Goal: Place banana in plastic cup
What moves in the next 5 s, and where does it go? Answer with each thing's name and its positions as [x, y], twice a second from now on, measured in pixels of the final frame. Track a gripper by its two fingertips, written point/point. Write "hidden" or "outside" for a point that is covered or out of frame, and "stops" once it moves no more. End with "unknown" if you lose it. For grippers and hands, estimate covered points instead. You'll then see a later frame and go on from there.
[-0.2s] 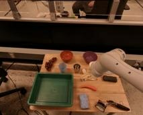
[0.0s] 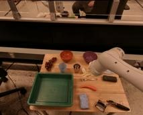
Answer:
peeled banana: [87, 74] [85, 73] [82, 72] [80, 71] [78, 70] [76, 68] [74, 67] [72, 66] [70, 65] [67, 64] [67, 65]
robot's right gripper: [88, 73]/[87, 72] [83, 72]/[83, 71] [81, 70]/[80, 69] [78, 68]/[78, 67] [76, 66]/[75, 65] [73, 65]/[73, 64] [70, 65]/[70, 64] [69, 64]/[68, 63] [67, 64]/[67, 63] [66, 64]/[66, 63] [66, 64]/[65, 63]

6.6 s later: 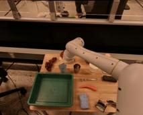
peeled banana: [65, 61] [65, 62] [65, 62] [65, 62] [65, 63] [65, 63] [65, 64] [65, 65] [64, 64] [64, 63] [63, 62]
robot's right gripper: [64, 61]/[63, 60] [63, 61]/[62, 60] [62, 62]/[61, 61] [61, 62]/[61, 62] [61, 63]/[61, 62] [62, 64]/[62, 63] [64, 65]/[62, 61] [66, 66]/[64, 62] [66, 68]/[63, 60] [64, 63]/[63, 62] [62, 62]/[62, 61]

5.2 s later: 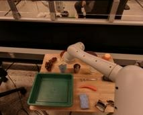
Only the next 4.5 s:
peeled banana: [63, 62] [64, 63] [65, 62] [64, 62] [63, 61] [62, 62] [60, 63] [62, 65] stops
robot's right gripper: [62, 62]/[61, 61] [65, 63]/[64, 61] [65, 66]/[62, 58] [61, 62]/[60, 60] [61, 62]/[60, 61] [61, 63]/[60, 62] [60, 66]/[56, 58] [63, 68]/[57, 56] [65, 68]/[59, 56] [67, 68]/[62, 56]

